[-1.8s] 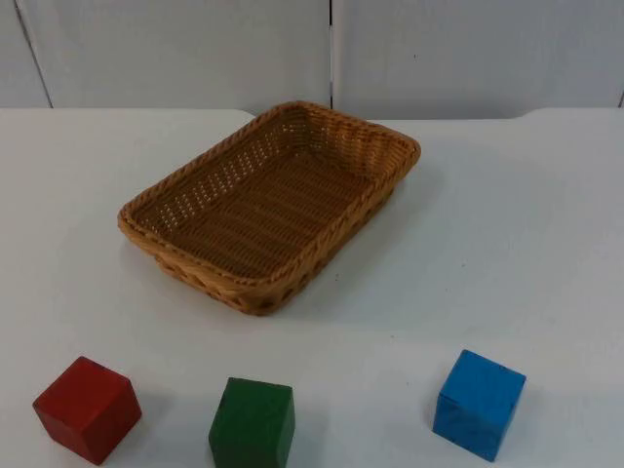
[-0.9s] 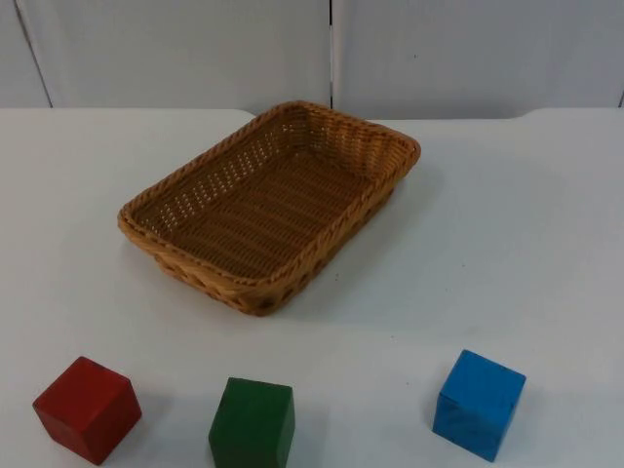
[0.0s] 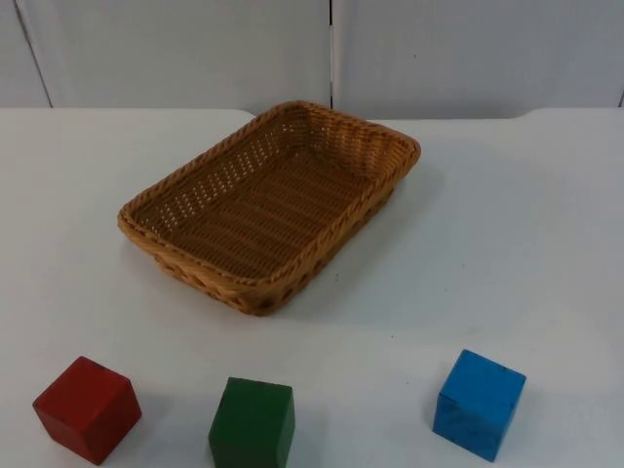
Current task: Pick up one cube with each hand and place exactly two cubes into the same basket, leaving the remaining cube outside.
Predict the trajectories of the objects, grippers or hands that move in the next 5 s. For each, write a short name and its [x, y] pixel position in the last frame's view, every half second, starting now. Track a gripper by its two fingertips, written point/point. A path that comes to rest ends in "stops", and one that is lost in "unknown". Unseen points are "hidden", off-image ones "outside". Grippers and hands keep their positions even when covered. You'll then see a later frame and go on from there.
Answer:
robot's left gripper: outside outside outside outside outside/[7, 244] outside/[70, 299] [13, 297]/[101, 341] [21, 323]/[107, 362] [29, 365]/[110, 399] [32, 413]/[111, 448] [34, 415]/[112, 450]
robot's right gripper: outside outside outside outside [527, 270]/[585, 211] [484, 342]/[538, 274] [474, 363]/[525, 294] [465, 380]/[515, 311] [463, 410]/[512, 341] [455, 432]/[503, 365] [453, 428]/[498, 364]

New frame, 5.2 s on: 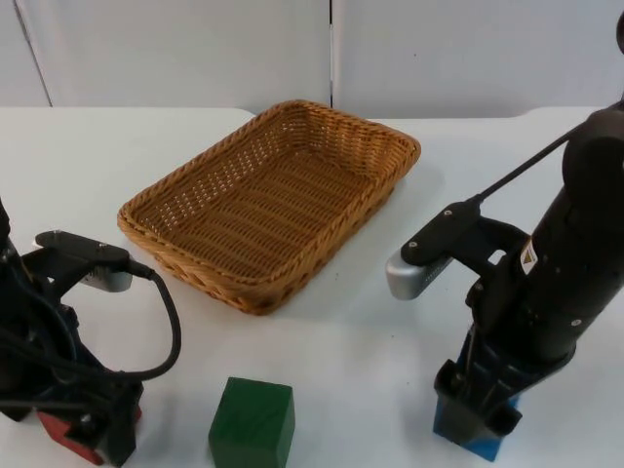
red cube: [87, 409] [78, 407] [28, 329] [4, 209] [0, 155] [0, 157] [16, 150] [88, 122] [140, 136] [182, 161] [216, 180]
blue cube: [480, 405] [487, 397] [486, 282] [511, 166] [524, 155] [518, 145] [450, 82] [409, 75] [382, 98] [355, 124] [333, 145]
robot's left gripper: [34, 415]/[113, 450] [47, 427]/[93, 447] [12, 385]/[59, 404] outside outside outside outside/[18, 189] [57, 163]/[110, 167] [142, 139]/[185, 144] [195, 173]/[231, 183] [202, 202]/[236, 212]
robot's right gripper: [457, 422]/[495, 368] [463, 412]/[489, 376] [462, 327]/[491, 292] [497, 155]/[535, 121] [506, 158]/[544, 124] [506, 158]/[546, 128] [429, 70]/[474, 49] [392, 72]/[430, 56] [333, 72]/[367, 56] [315, 109]/[347, 95] [312, 145]/[344, 132]

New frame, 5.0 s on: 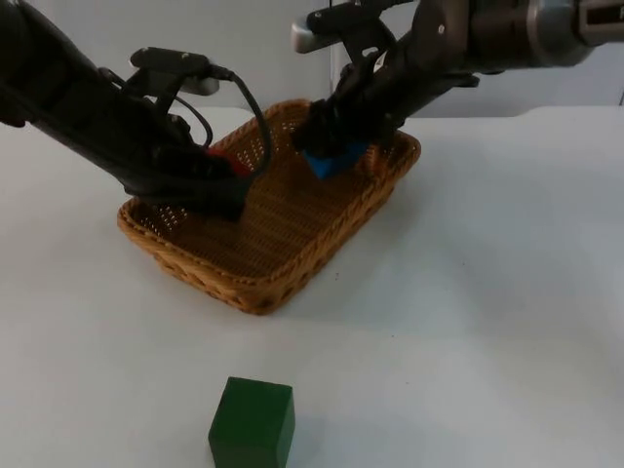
red cube: [216, 180] [217, 184] [227, 201] [236, 218] stops
blue cube: [333, 145] [332, 149] [331, 164] [325, 163] stops
robot's left gripper: [202, 202]/[236, 212] [202, 204]/[236, 213] [198, 202]/[247, 212] [192, 149]/[249, 161] outside outside outside outside outside outside outside
robot's right gripper: [312, 145]/[344, 132] [312, 146]/[343, 133] [306, 148]/[348, 131] [305, 56]/[352, 40] outside outside outside outside [575, 29]/outside outside outside

